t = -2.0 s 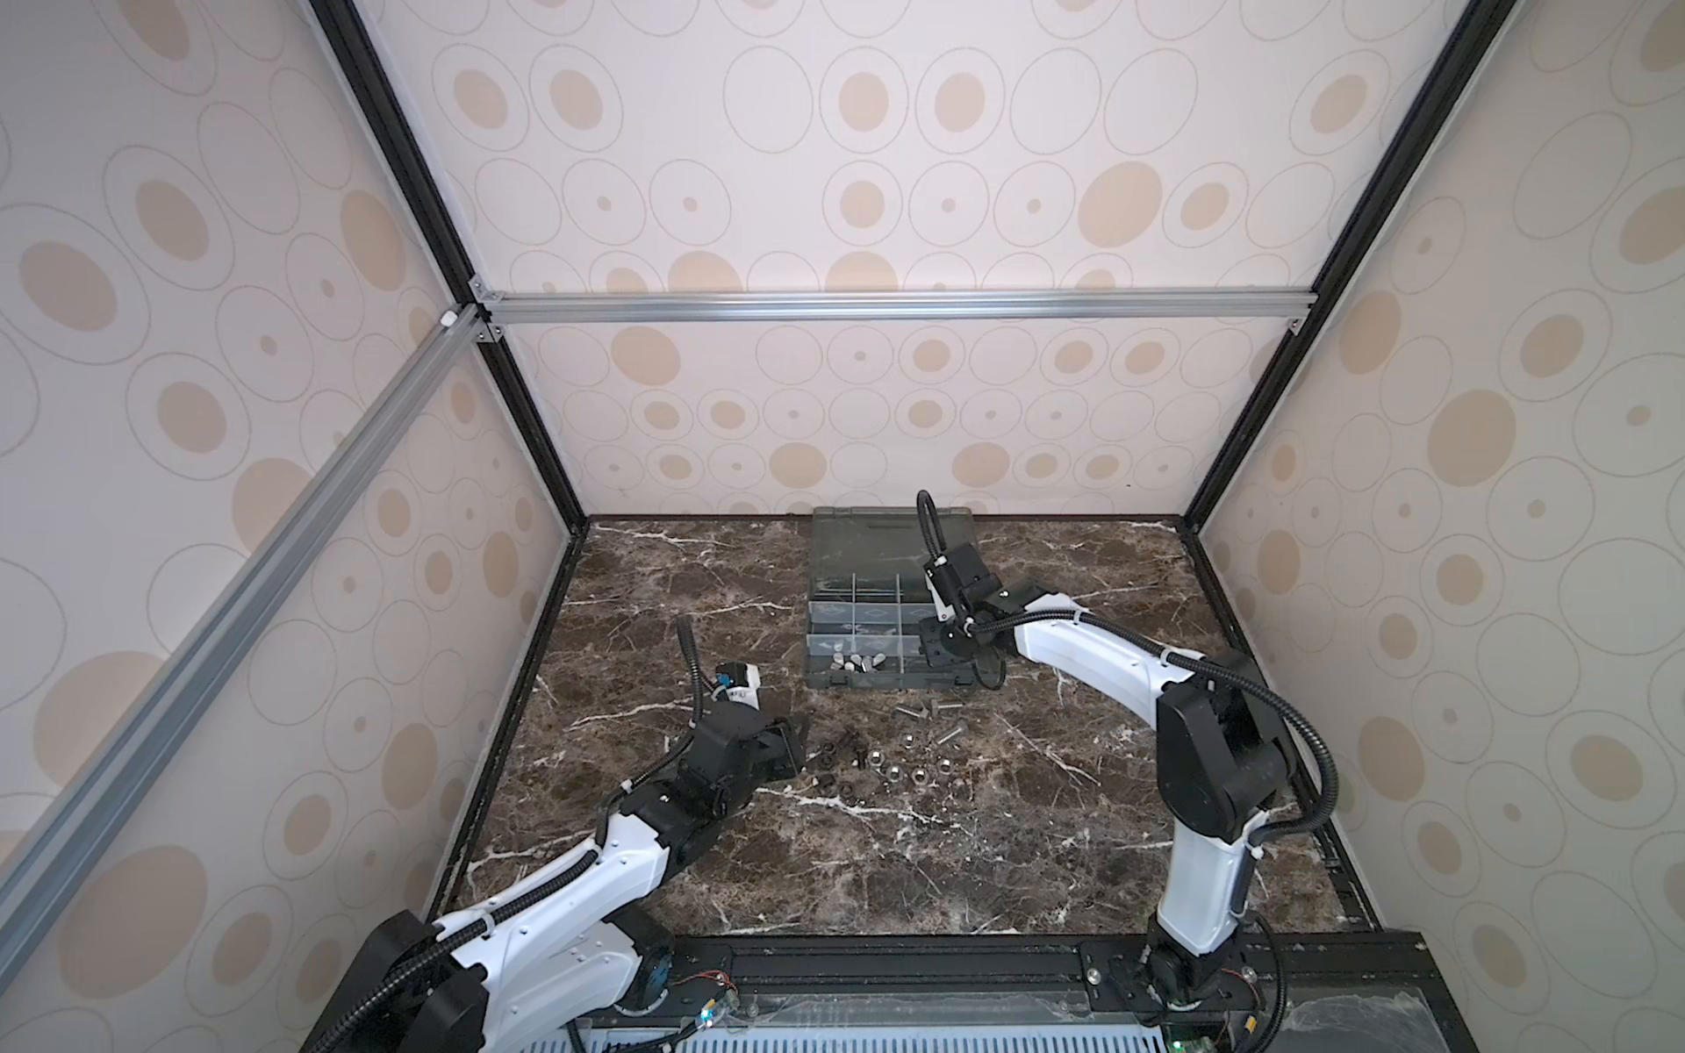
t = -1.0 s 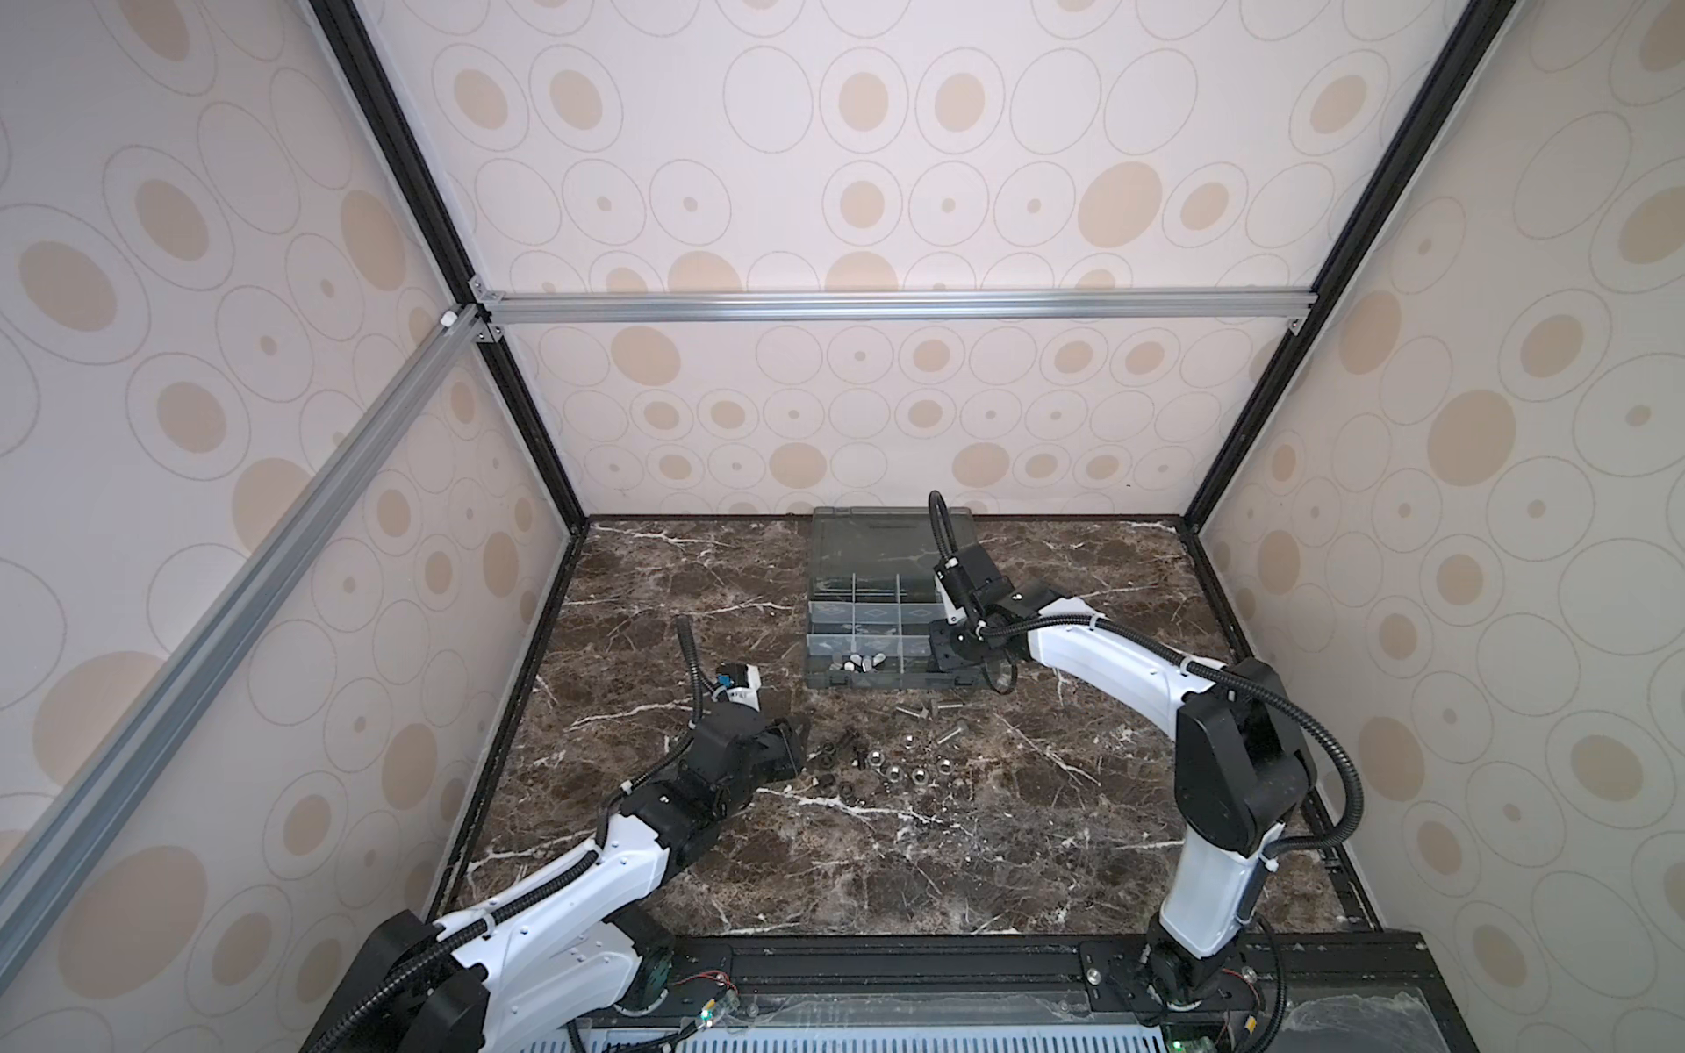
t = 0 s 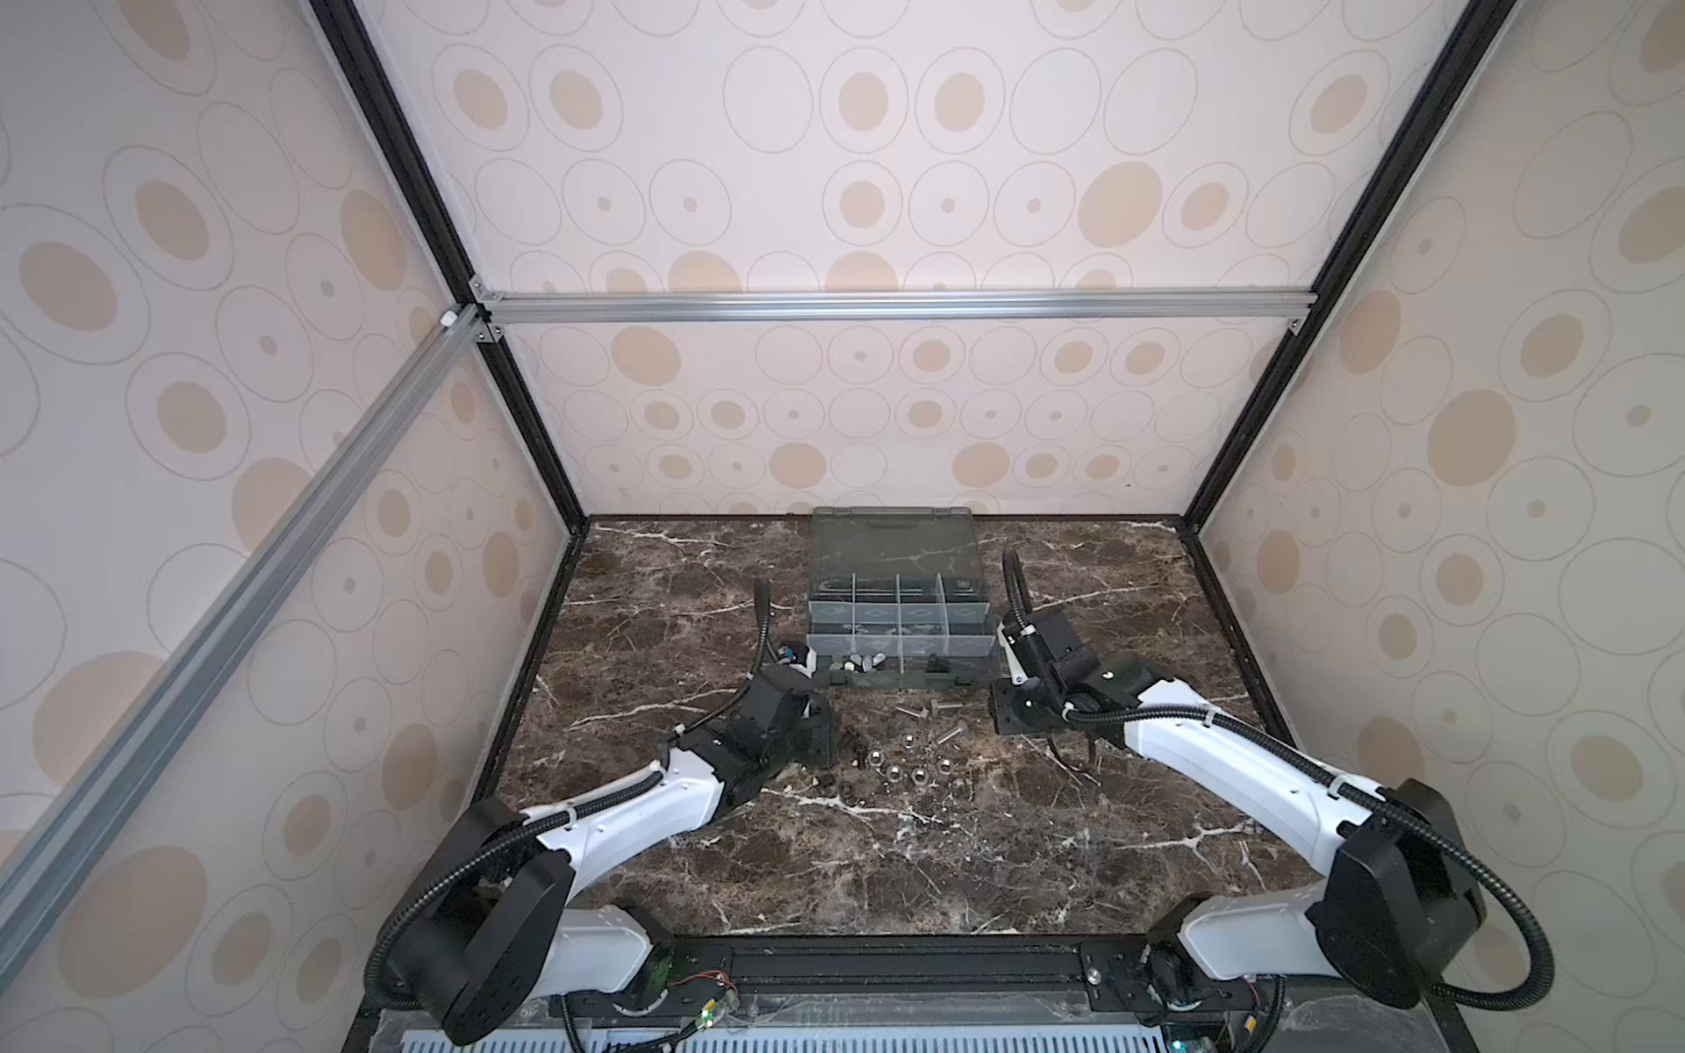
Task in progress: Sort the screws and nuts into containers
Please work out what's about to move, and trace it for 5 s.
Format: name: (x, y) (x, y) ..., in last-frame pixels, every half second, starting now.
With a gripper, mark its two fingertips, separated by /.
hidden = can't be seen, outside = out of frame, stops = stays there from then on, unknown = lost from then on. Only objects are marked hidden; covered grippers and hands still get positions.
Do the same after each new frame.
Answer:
robot's left gripper: (815, 722)/(841, 722) (831, 728)/(856, 734) (837, 727)/(860, 734) (841, 733)/(862, 739) (842, 735)/(857, 740) (840, 732)/(849, 734) (844, 723)/(850, 725) (884, 670)/(892, 672) (888, 680)/(904, 685) (861, 697)/(893, 703) (862, 701)/(893, 703)
robot's right gripper: (993, 709)/(1012, 708) (1005, 725)/(1024, 726) (1010, 725)/(1030, 726) (1012, 732)/(1032, 732) (1014, 734)/(1034, 735) (1014, 734)/(1034, 735) (1017, 731)/(1037, 732) stops

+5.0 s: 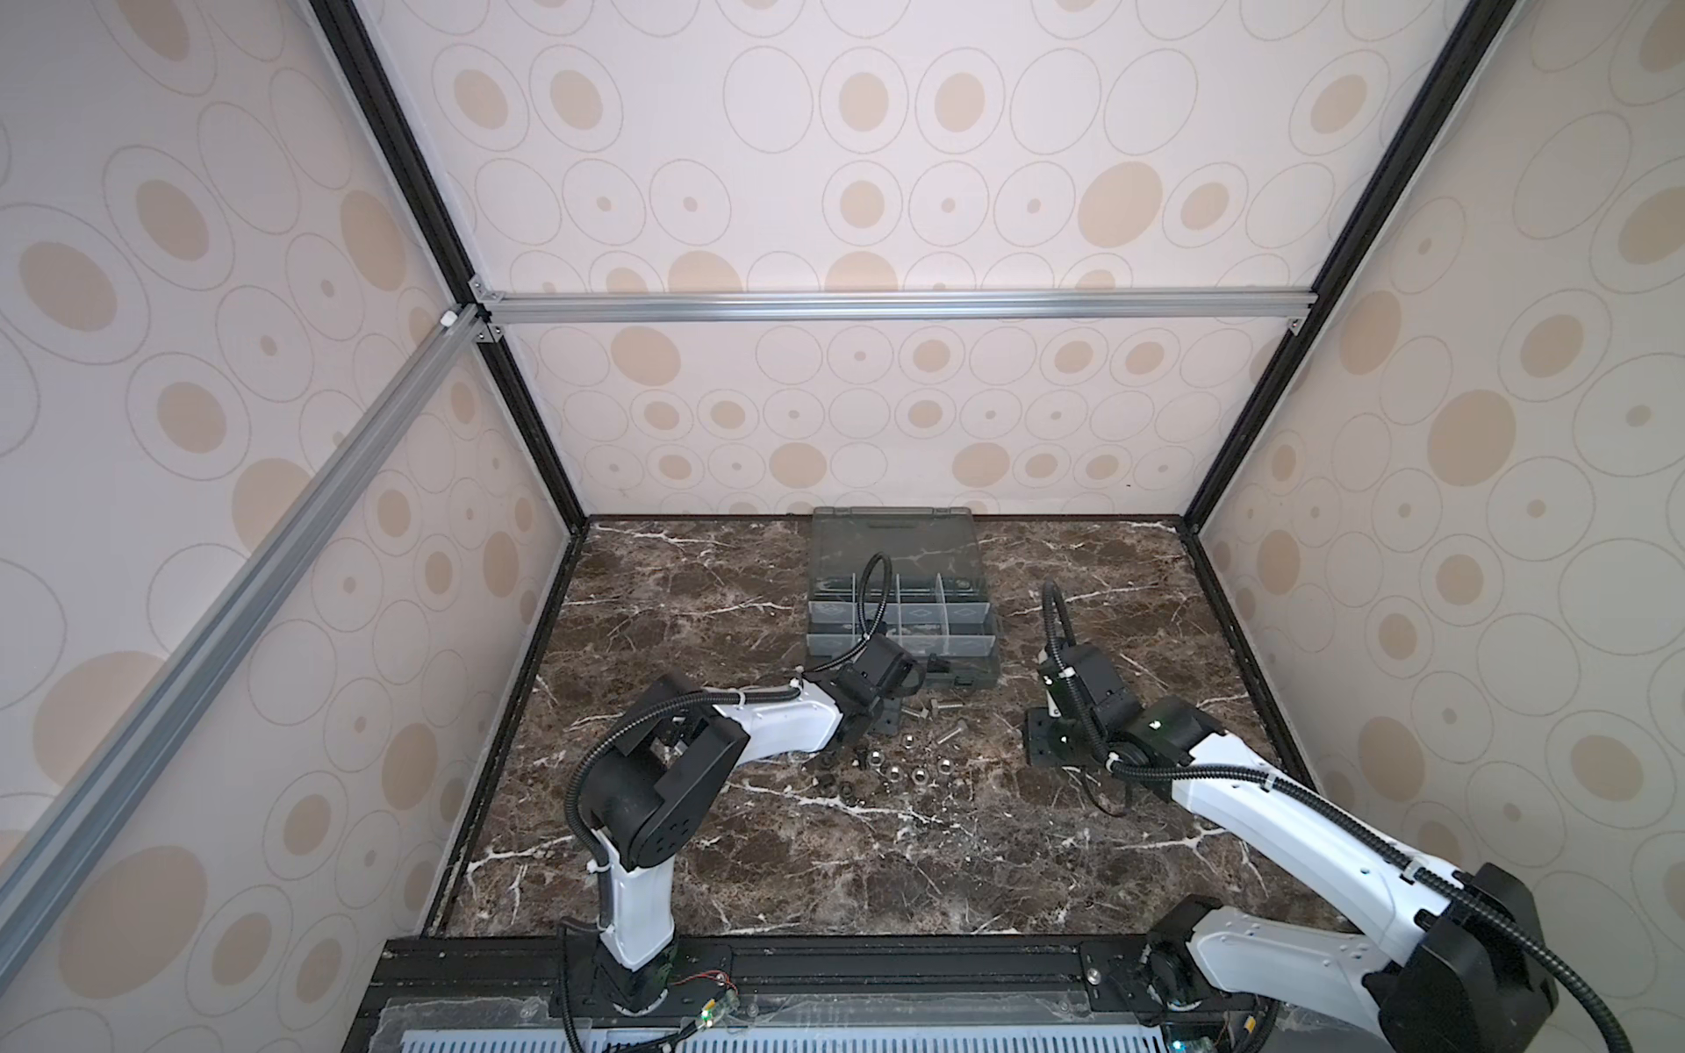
robot's left gripper: (862, 701)/(893, 703) (863, 700)/(892, 701) (865, 697)/(887, 697) (864, 701)/(883, 701) (879, 697)/(898, 697) (932, 637)/(952, 638) (925, 653)/(953, 654) (894, 650)/(925, 651) (841, 674)/(876, 673) (799, 688)/(836, 684) (783, 693)/(821, 688)
robot's right gripper: (1027, 735)/(1048, 736) (1027, 736)/(1048, 736) (1027, 736)/(1048, 737) (1027, 736)/(1048, 737) (1027, 736)/(1048, 736) (1032, 734)/(1054, 735) (1035, 737)/(1057, 738) (1029, 740)/(1051, 740) (975, 740)/(995, 738) (939, 761)/(959, 756) (908, 770)/(927, 764)

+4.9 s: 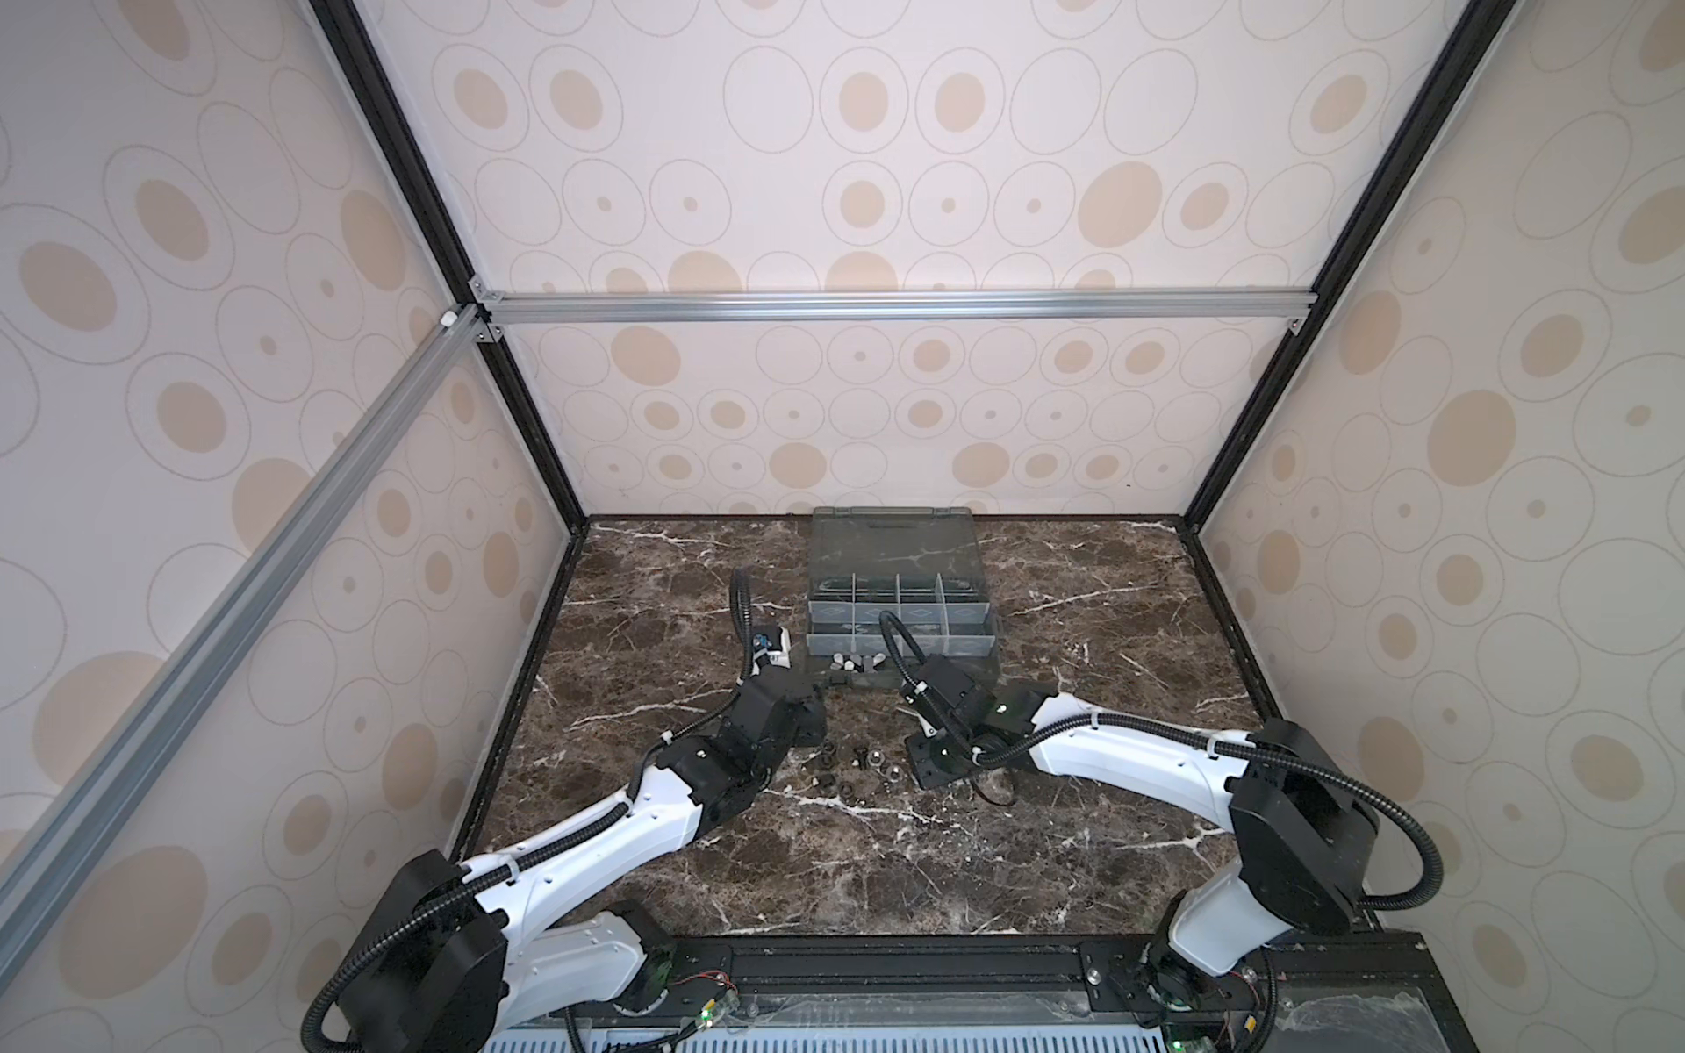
robot's right gripper: (915, 768)/(935, 762) (889, 778)/(908, 771) (883, 787)/(902, 780) (863, 782)/(881, 775) (852, 776)/(870, 768) (856, 773)/(874, 766) (867, 783)/(885, 776) (851, 777)/(870, 771) (856, 764)/(872, 758) (864, 760)/(869, 758) (886, 714)/(891, 712)

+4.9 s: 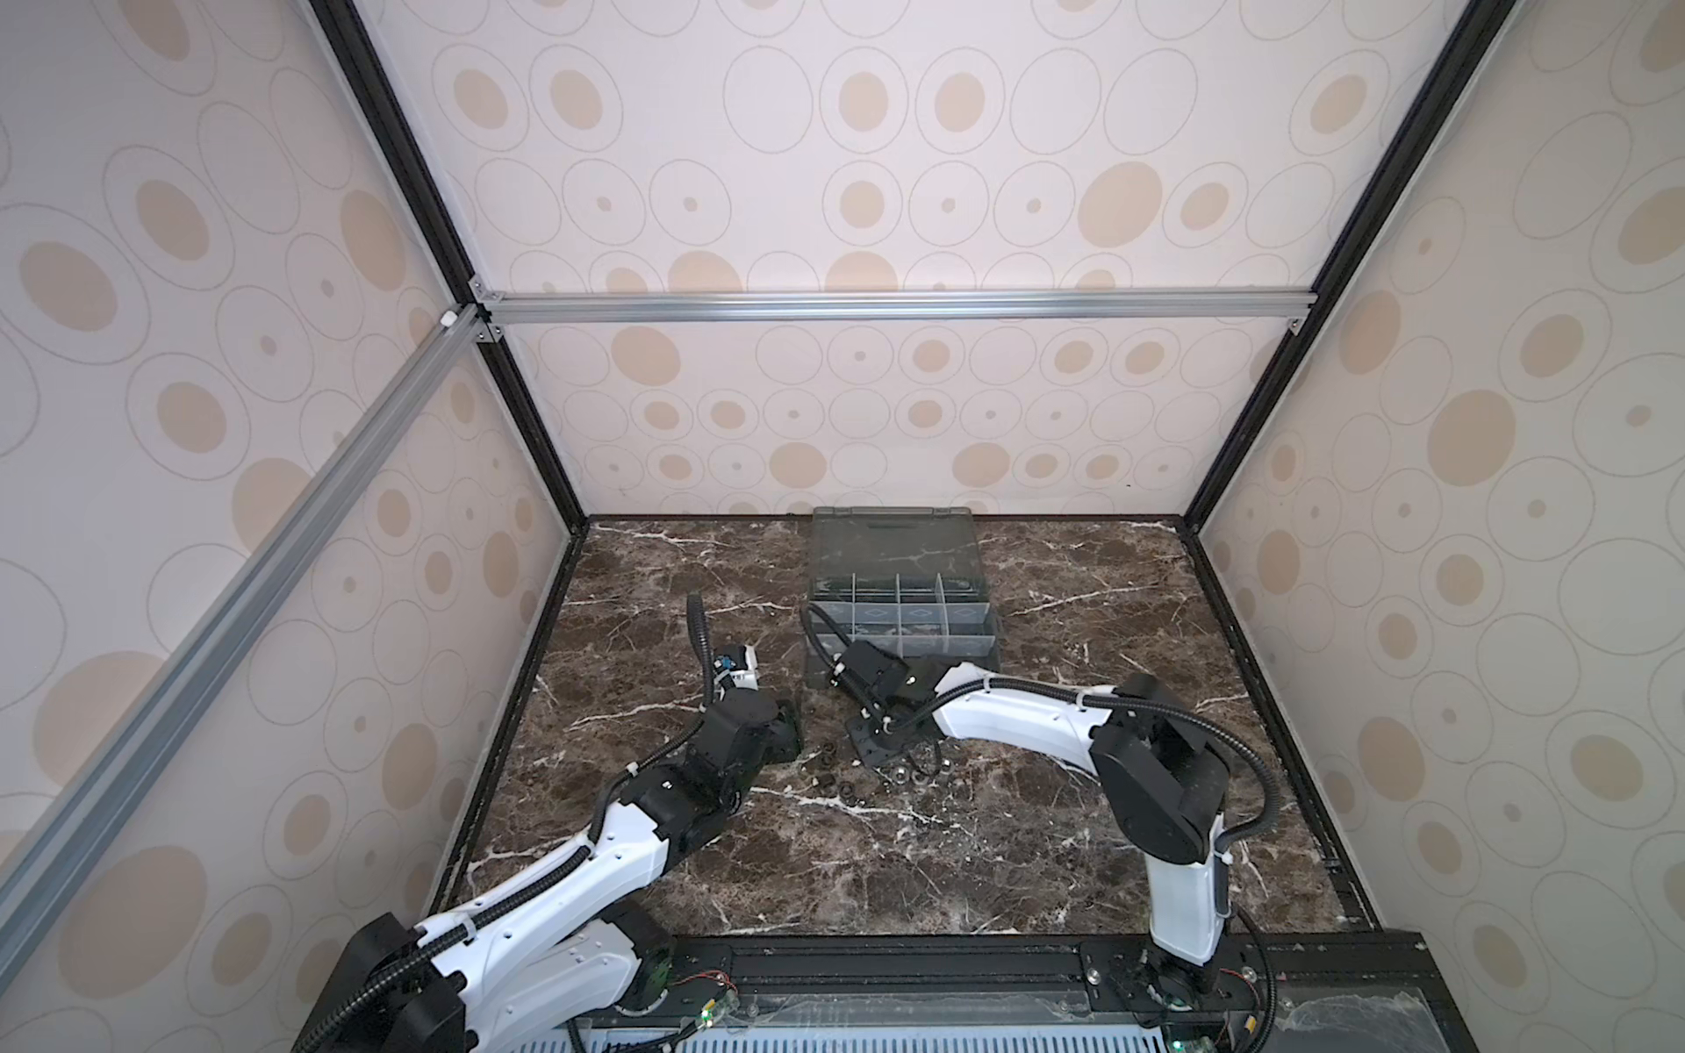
robot's left gripper: (760, 709)/(798, 701) (759, 708)/(798, 700) (760, 712)/(798, 703) (765, 716)/(804, 707) (778, 713)/(817, 707) (795, 689)/(833, 685) (803, 703)/(840, 702) (805, 719)/(839, 720) (814, 733)/(845, 735) (821, 740)/(849, 744) (825, 745)/(848, 748)
robot's right gripper: (876, 743)/(881, 741) (936, 644)/(941, 642) (931, 656)/(946, 649) (938, 659)/(960, 651) (954, 698)/(982, 690) (952, 717)/(984, 710) (948, 733)/(980, 727) (950, 740)/(983, 736) (965, 748)/(998, 744) (980, 756)/(1015, 753) (983, 760)/(1018, 757)

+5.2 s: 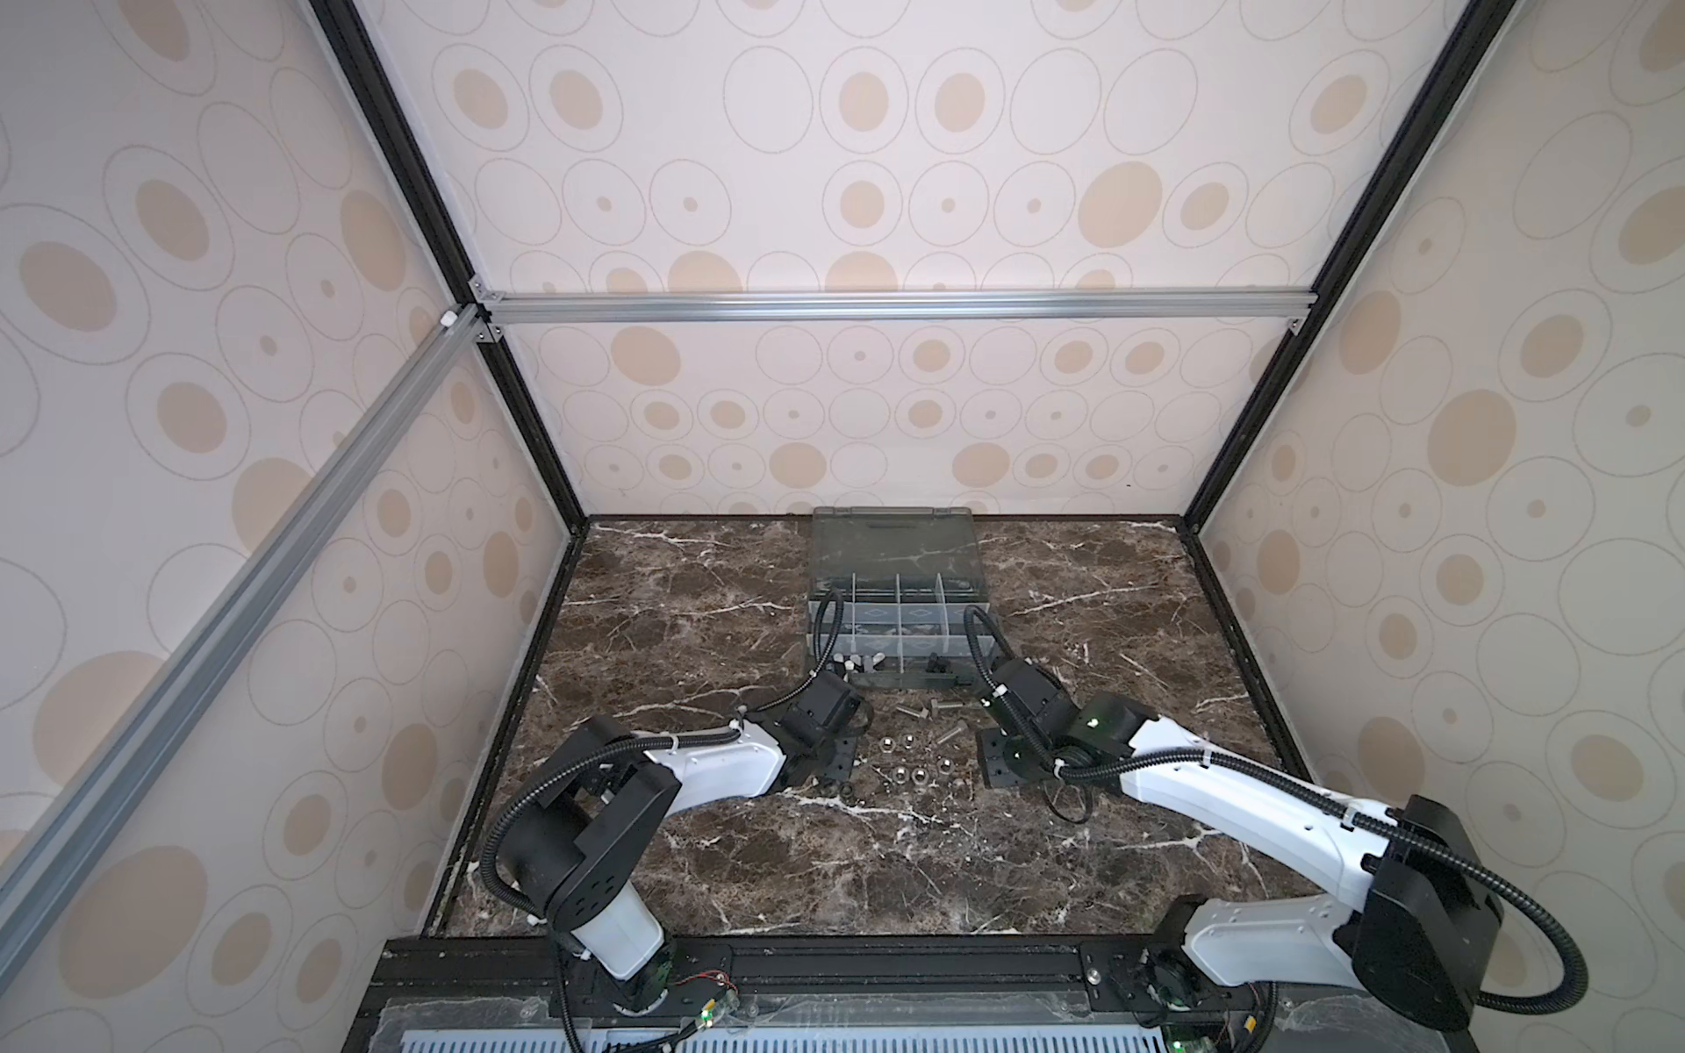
robot's left gripper: (826, 747)/(846, 749) (832, 742)/(845, 744) (849, 719)/(861, 721) (914, 642)/(926, 643) (971, 599)/(983, 600) (969, 607)/(990, 610) (959, 603)/(980, 605) (904, 610)/(927, 612) (823, 664)/(849, 664) (780, 686)/(807, 683) (758, 698)/(787, 694)
robot's right gripper: (983, 760)/(1018, 757) (983, 760)/(1018, 757) (989, 758)/(1024, 756) (1004, 757)/(1040, 756) (1012, 762)/(1049, 761) (1016, 768)/(1052, 768) (1017, 768)/(1054, 768) (1012, 769)/(1048, 768) (946, 773)/(981, 765) (908, 788)/(941, 777) (888, 800)/(920, 787)

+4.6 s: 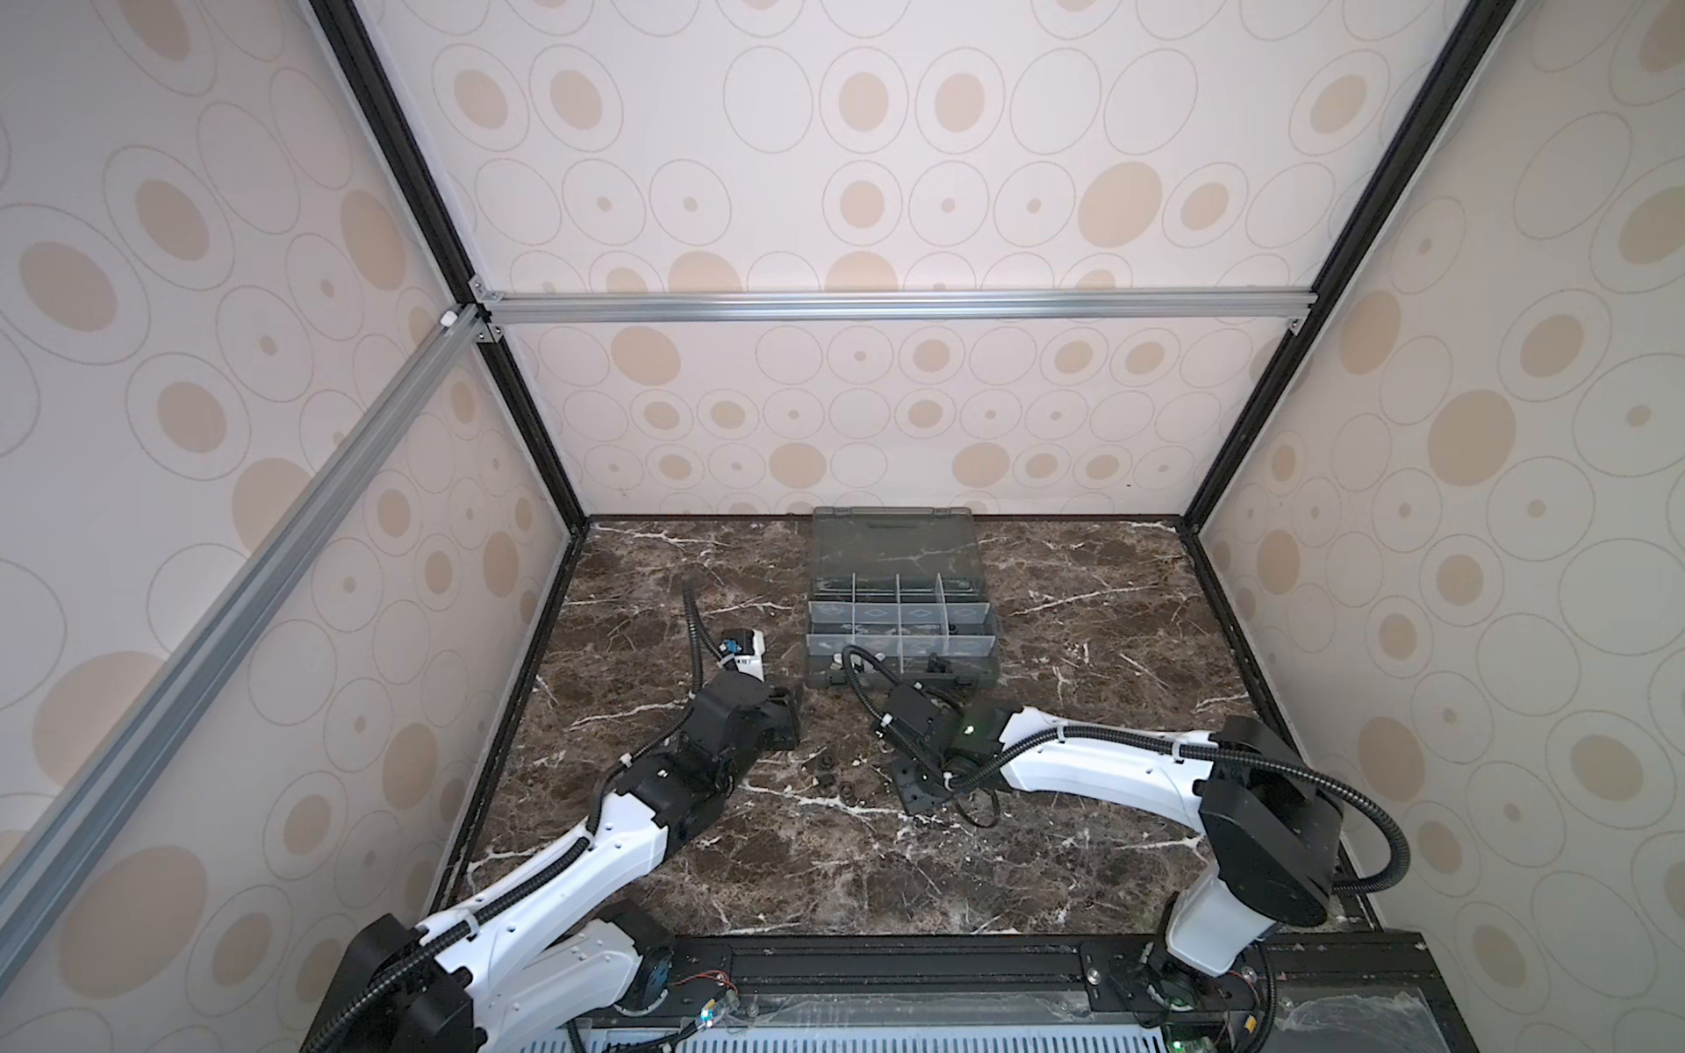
robot's left gripper: (773, 692)/(801, 689) (754, 698)/(783, 693) (747, 698)/(779, 692) (736, 704)/(768, 697) (731, 705)/(762, 697) (736, 711)/(767, 704) (736, 709)/(768, 702) (745, 710)/(774, 702) stops
robot's right gripper: (904, 791)/(937, 779) (886, 799)/(918, 786) (872, 795)/(903, 781) (854, 802)/(882, 788) (842, 799)/(864, 787) (848, 796)/(861, 788) (850, 791)/(861, 784) (893, 706)/(903, 702) (957, 618)/(968, 618) (958, 620)/(975, 619) (957, 625)/(982, 625)

